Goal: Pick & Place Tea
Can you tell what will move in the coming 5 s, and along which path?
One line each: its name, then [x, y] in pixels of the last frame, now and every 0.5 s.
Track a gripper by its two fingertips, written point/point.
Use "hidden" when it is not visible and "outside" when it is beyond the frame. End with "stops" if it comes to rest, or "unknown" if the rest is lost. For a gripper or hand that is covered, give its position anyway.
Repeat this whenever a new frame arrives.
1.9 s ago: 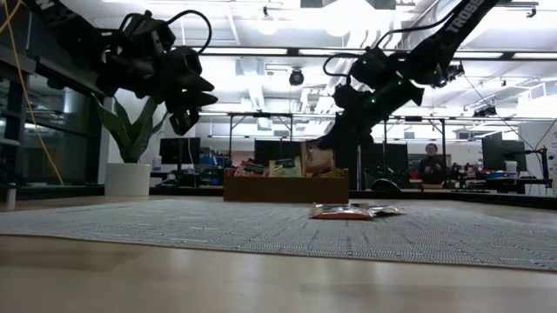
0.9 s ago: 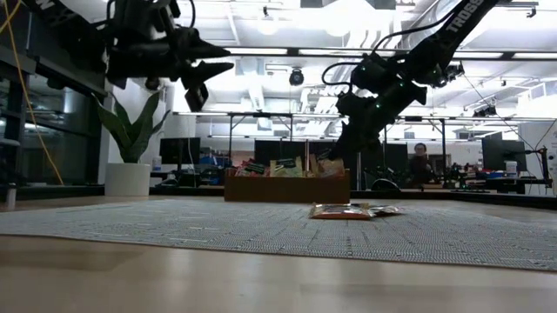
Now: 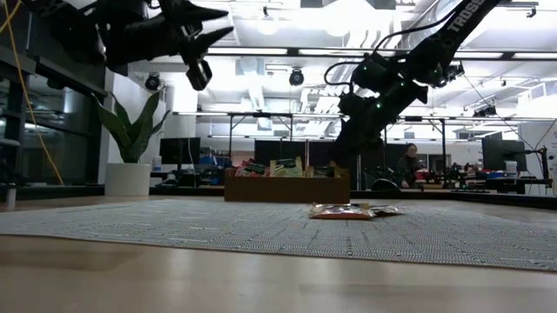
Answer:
robot's left gripper: [233, 26]/[229, 13] [214, 65]/[210, 49] [225, 83]/[224, 70] [272, 109]/[275, 97] [345, 179]/[355, 177] [330, 207]/[338, 209] [324, 215]/[333, 216] [324, 219]/[333, 219] [327, 219]/[336, 219] [331, 217]/[341, 217] [337, 215]/[347, 215]
robot's right gripper: [328, 155]/[333, 159] [339, 114]/[343, 122] [350, 105]/[354, 115] [381, 125]/[380, 135] [388, 143]/[385, 157] [378, 137]/[376, 151] [369, 140]/[371, 156] [346, 187]/[354, 202] [351, 189]/[360, 208] [347, 182]/[355, 202] [357, 193]/[360, 202]

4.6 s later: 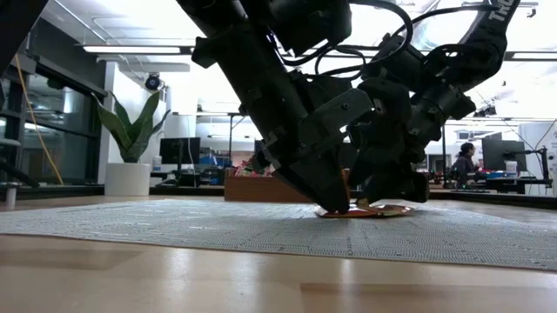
orange tea packet: [384, 209] [384, 209] [384, 209] [352, 201] [341, 161] [341, 89] [340, 78] [325, 134] [323, 164] [327, 174] [326, 175]
robot's left gripper: [334, 216]/[344, 216] [337, 215]/[347, 215] [337, 215]/[347, 215] [298, 212]/[306, 212] [286, 174]/[293, 173] [290, 94]/[295, 90] [290, 97]/[293, 89] [233, 81]/[231, 68] [204, 66]/[199, 51] [203, 58]/[198, 42] [203, 61]/[198, 46]
robot's right gripper: [347, 182]/[355, 202] [359, 196]/[361, 201] [360, 198]/[360, 199] [355, 185]/[355, 185] [353, 145]/[353, 146] [354, 77]/[354, 77] [353, 50]/[353, 50] [326, 118]/[326, 118] [325, 145]/[325, 145] [329, 157]/[329, 157] [329, 156]/[333, 158]

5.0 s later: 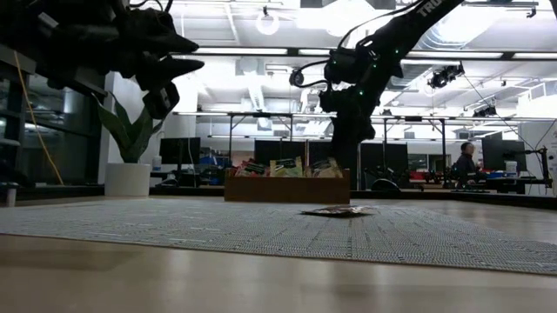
robot's left gripper: [203, 61]/[198, 46] [201, 89]/[199, 75] [238, 112]/[239, 100] [315, 137]/[321, 128] [325, 170]/[333, 165] [319, 179]/[327, 175] [280, 202]/[288, 201] [276, 205]/[283, 203] [276, 205]/[284, 203] [295, 198]/[305, 191] [286, 200]/[313, 176]
robot's right gripper: [329, 156]/[333, 158] [341, 111]/[345, 116] [350, 80]/[352, 89] [371, 104]/[372, 118] [371, 111]/[375, 124] [369, 140]/[372, 153] [360, 168]/[360, 169] [359, 190]/[359, 190] [359, 212]/[359, 212] [361, 214]/[361, 214] [364, 214]/[364, 214]

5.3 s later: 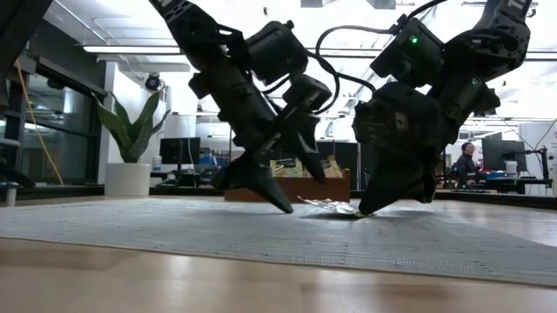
orange tea packet: [334, 207] [336, 208] [338, 209] [324, 209] [328, 209] [334, 209] [329, 211] [322, 213] stops
grey woven placemat: [270, 230] [270, 230] [270, 230] [267, 235] [266, 237] [266, 237] [265, 238] stops
robot's left gripper: [292, 213]/[324, 185] [301, 206]/[333, 173] [299, 208]/[326, 183] [289, 213]/[317, 190] [288, 209]/[305, 195] [308, 197]/[308, 197] [301, 206]/[301, 206] [296, 211]/[296, 211] [293, 210]/[293, 210] [288, 213]/[288, 213] [287, 213]/[287, 213]
robot's right gripper: [361, 211]/[361, 211] [356, 209]/[356, 209] [354, 207]/[354, 207] [343, 217]/[343, 217] [342, 216]/[342, 216] [339, 214]/[339, 214] [340, 214]/[340, 214] [338, 208]/[338, 208] [340, 199]/[340, 199] [346, 160]/[346, 160] [342, 175]/[342, 175]

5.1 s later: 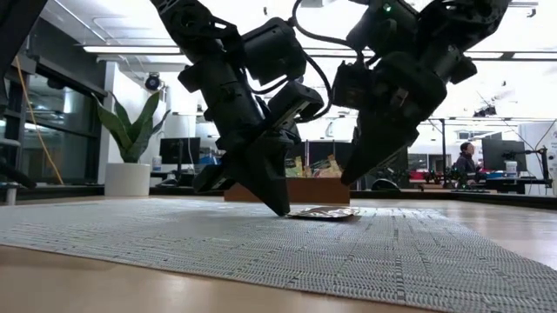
orange tea packet: [322, 213] [325, 210] [325, 209] [325, 209] [321, 209] [321, 207] [324, 204] [327, 199] [329, 189] [328, 175] [310, 148]
robot's left gripper: [286, 214]/[286, 214] [282, 215]/[282, 215] [287, 211]/[287, 211] [267, 213]/[283, 194] [282, 214]/[315, 182] [290, 207]/[326, 171] [299, 197]/[316, 179] [306, 191]/[306, 191] [294, 200]/[294, 200] [299, 156]/[299, 156] [284, 134]/[284, 134]
robot's right gripper: [340, 180]/[340, 180] [349, 217]/[349, 217] [351, 223]/[351, 223] [352, 224]/[352, 224] [345, 221]/[345, 221] [340, 217]/[340, 217] [337, 215]/[337, 215] [336, 214]/[336, 214] [335, 177]/[335, 177] [354, 116]/[354, 116] [334, 73]/[330, 90]

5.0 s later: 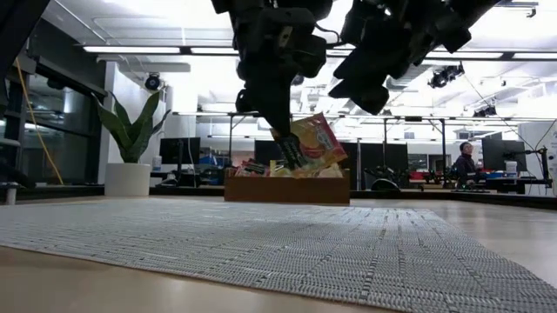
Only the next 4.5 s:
orange tea packet: [309, 146] [315, 131] [324, 117] [340, 109] [350, 74] [359, 36] [367, 0] hidden hidden hidden
robot's left gripper: [285, 135]/[285, 135] [298, 126]/[298, 126] [302, 109]/[302, 109] [319, 102]/[319, 102] [318, 102]/[318, 102] [301, 99]/[301, 99] [329, 36]/[337, 28] outside outside outside
robot's right gripper: [334, 73]/[329, 91] [337, 94]/[332, 111] [343, 83]/[338, 103] [342, 85]/[338, 99] [340, 92]/[340, 93] [365, 85]/[365, 85] outside outside outside outside

